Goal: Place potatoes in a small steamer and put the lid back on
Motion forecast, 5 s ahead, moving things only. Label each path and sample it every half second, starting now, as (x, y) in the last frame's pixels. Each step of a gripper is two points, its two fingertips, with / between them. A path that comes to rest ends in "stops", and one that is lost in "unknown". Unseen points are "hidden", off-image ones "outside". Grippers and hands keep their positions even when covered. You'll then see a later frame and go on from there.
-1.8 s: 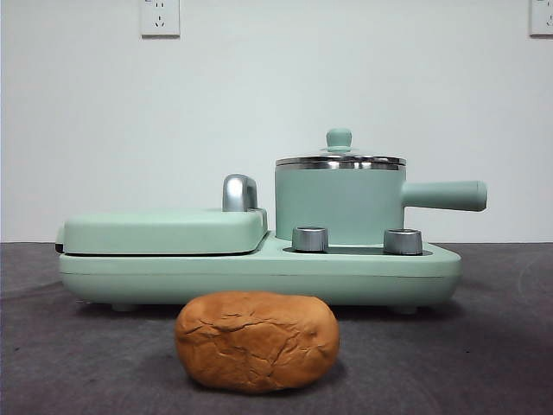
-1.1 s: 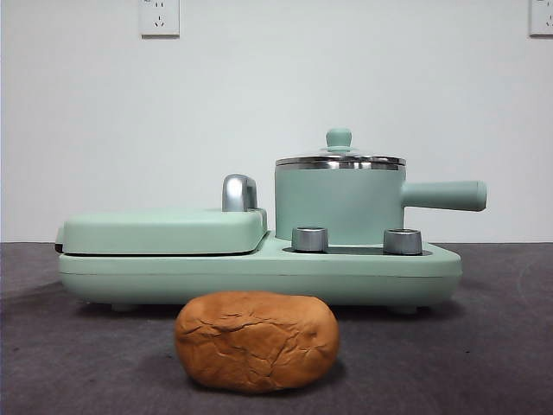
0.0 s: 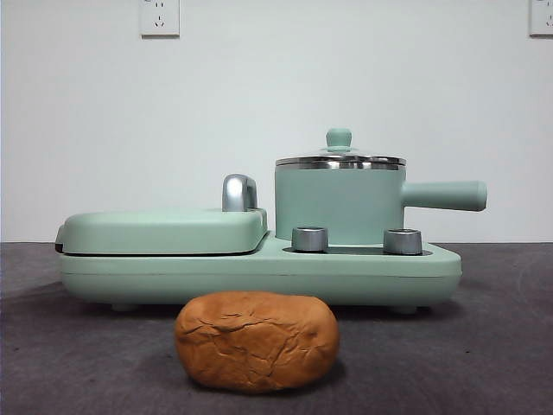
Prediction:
glass lid with green knob: (340, 152) (340, 152) (340, 152) (340, 152) (340, 152) (340, 152) (340, 152) (340, 152) (340, 151) (337, 148) (326, 120)
left gripper: outside outside (74, 45)/(93, 11) (131, 61)/(154, 35) (219, 86)/(250, 66) (285, 102)/(319, 85) (319, 121)/(353, 109) (325, 141)/(359, 135) (336, 144)/(358, 143) (333, 140)/(355, 138) (322, 109)/(344, 106)

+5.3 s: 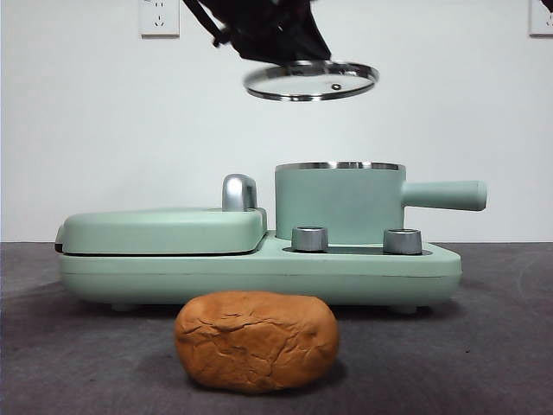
glass lid with green knob: (311, 77) (237, 56) (143, 62) (57, 43) (47, 36) (42, 36) (39, 36) (43, 32) stops
brown potato: (257, 342) (257, 342) (257, 342) (257, 342) (257, 342) (258, 335) (264, 301) (297, 57) (327, 56) (339, 116) (342, 174)
left gripper: (305, 62)/(330, 58) (234, 29)/(261, 23) (136, 29)/(165, 21) (33, 4)/(64, 0) (25, 0)/(56, 0) (20, 0)/(51, 0) (17, 0)/(49, 0) (22, 0)/(53, 0) stops
right gripper: (544, 3)/(551, 11) (544, 3)/(551, 11) outside (414, 98)/(422, 120) (309, 220)/(320, 228) (268, 312)/(295, 306) (279, 319)/(325, 299) (295, 60)/(355, 76) (320, 58)/(371, 70) (332, 120)/(373, 123) (334, 180)/(365, 179)

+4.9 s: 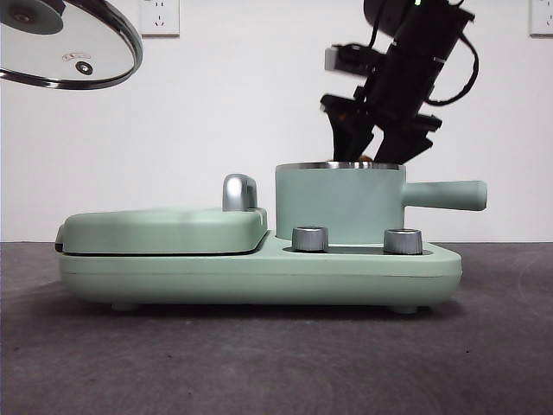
glass lid with green knob: (43, 32) (43, 32) (43, 32) (44, 35) (95, 56) (192, 80) (271, 111) (319, 125) (332, 142) (337, 144) (339, 148)
left gripper: (22, 0)/(54, 0) (22, 0)/(54, 0) (22, 0)/(54, 0) (23, 1)/(55, 0) (79, 22)/(109, 16) (190, 54)/(218, 48) (268, 95)/(294, 91) (316, 114)/(338, 111) (329, 133)/(351, 130) (333, 136)/(354, 133) (336, 143)/(356, 139)
right gripper: (335, 179)/(366, 178) (328, 181)/(360, 184) (354, 85)/(390, 94) (425, 42)/(465, 57) (499, 76)/(544, 85) outside outside outside outside outside outside

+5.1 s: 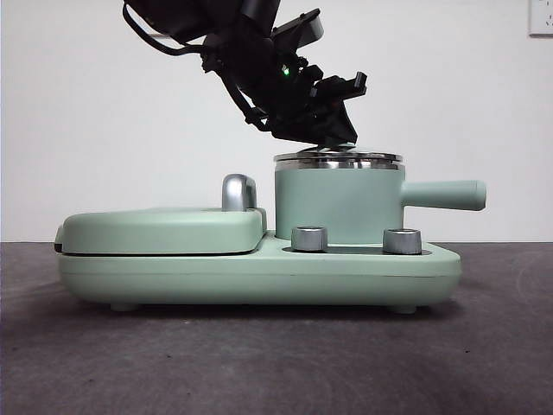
left gripper: (336, 144)/(357, 141) (337, 145)/(359, 143) (339, 147)/(360, 144) (338, 147)/(360, 144) (317, 139)/(346, 136) (306, 117)/(334, 109) (284, 118)/(313, 107) (243, 91)/(275, 74) (181, 100)/(216, 80) (108, 109)/(131, 95) (96, 105)/(105, 97)
right gripper: outside outside outside outside outside outside outside outside (441, 122)/(483, 140) (425, 130)/(451, 141) (422, 122)/(433, 130)

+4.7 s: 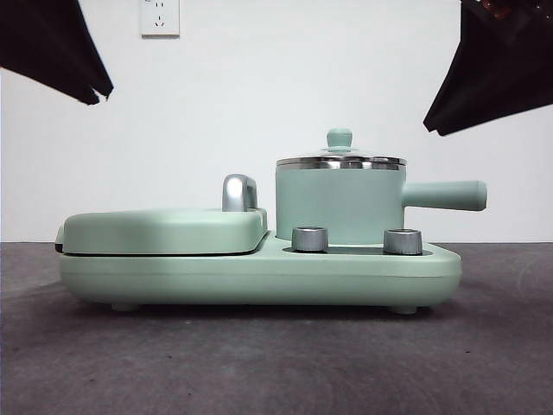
right gripper: (426, 127)/(441, 134) (419, 119)/(428, 127) (417, 116)/(425, 124) (414, 113)/(423, 122) (414, 112)/(423, 121) (454, 77)/(461, 85) outside outside outside outside outside

